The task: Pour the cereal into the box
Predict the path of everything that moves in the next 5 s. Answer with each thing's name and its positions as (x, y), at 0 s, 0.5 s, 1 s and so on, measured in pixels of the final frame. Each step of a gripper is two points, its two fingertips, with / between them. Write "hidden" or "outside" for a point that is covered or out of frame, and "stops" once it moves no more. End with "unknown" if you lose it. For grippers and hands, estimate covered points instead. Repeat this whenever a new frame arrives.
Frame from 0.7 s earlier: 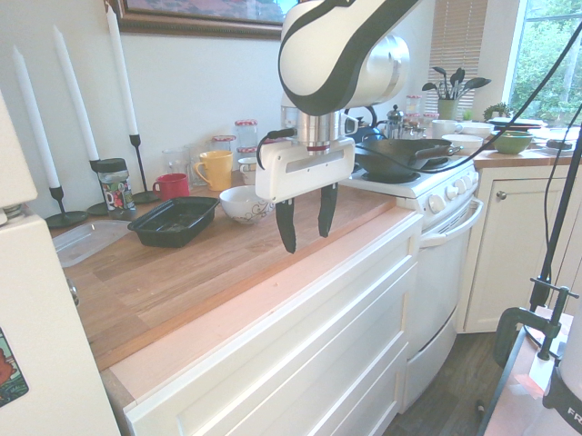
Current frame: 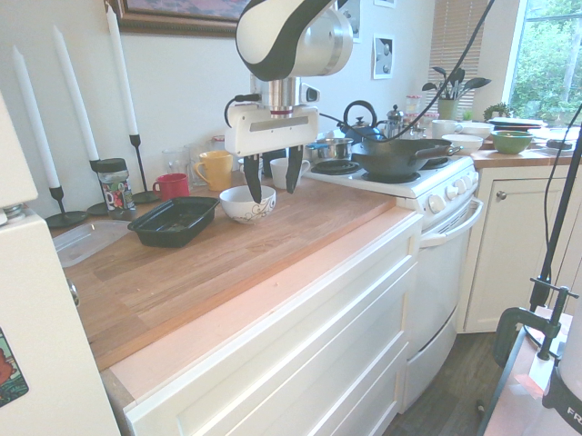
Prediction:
white patterned bowl: (247, 204) (247, 204) (247, 204) (247, 204) (247, 204) (246, 204) (242, 200) (228, 190) (211, 178) (196, 168) (195, 163)
gripper: (289, 192)/(258, 202) (277, 175)/(249, 180) (279, 183)/(254, 189) (277, 194)/(252, 199) (271, 202)/(251, 205) (266, 204)/(256, 205) (265, 203)/(260, 204) (262, 186)/(260, 186) (241, 157)/(239, 157) (222, 157)/(220, 158) (215, 143)/(213, 145)

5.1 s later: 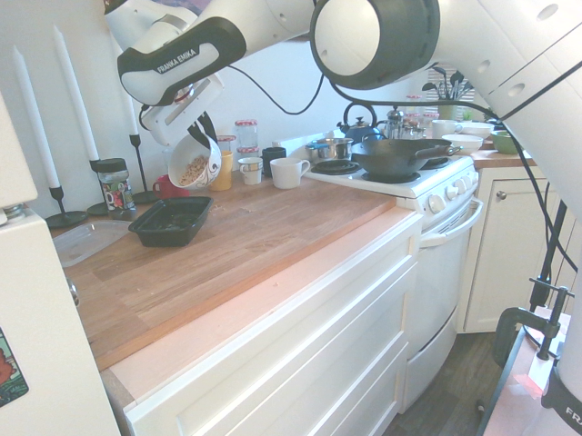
white patterned bowl: (195, 162) (189, 163) (184, 167) (178, 167) (176, 168) (171, 171) (176, 177) (178, 179) (187, 176) (212, 173) (246, 180)
cereal pieces: (193, 172) (189, 173) (180, 202) (174, 224) stops
gripper: (213, 141)/(212, 142) (200, 135)/(199, 137) (185, 137)/(185, 139) (178, 134)/(178, 136) (172, 132)/(172, 134) (158, 132)/(158, 134) (174, 140)/(174, 142) (190, 151)/(189, 153) (206, 162)/(204, 163) (239, 166)/(237, 166) (275, 180)/(274, 180)

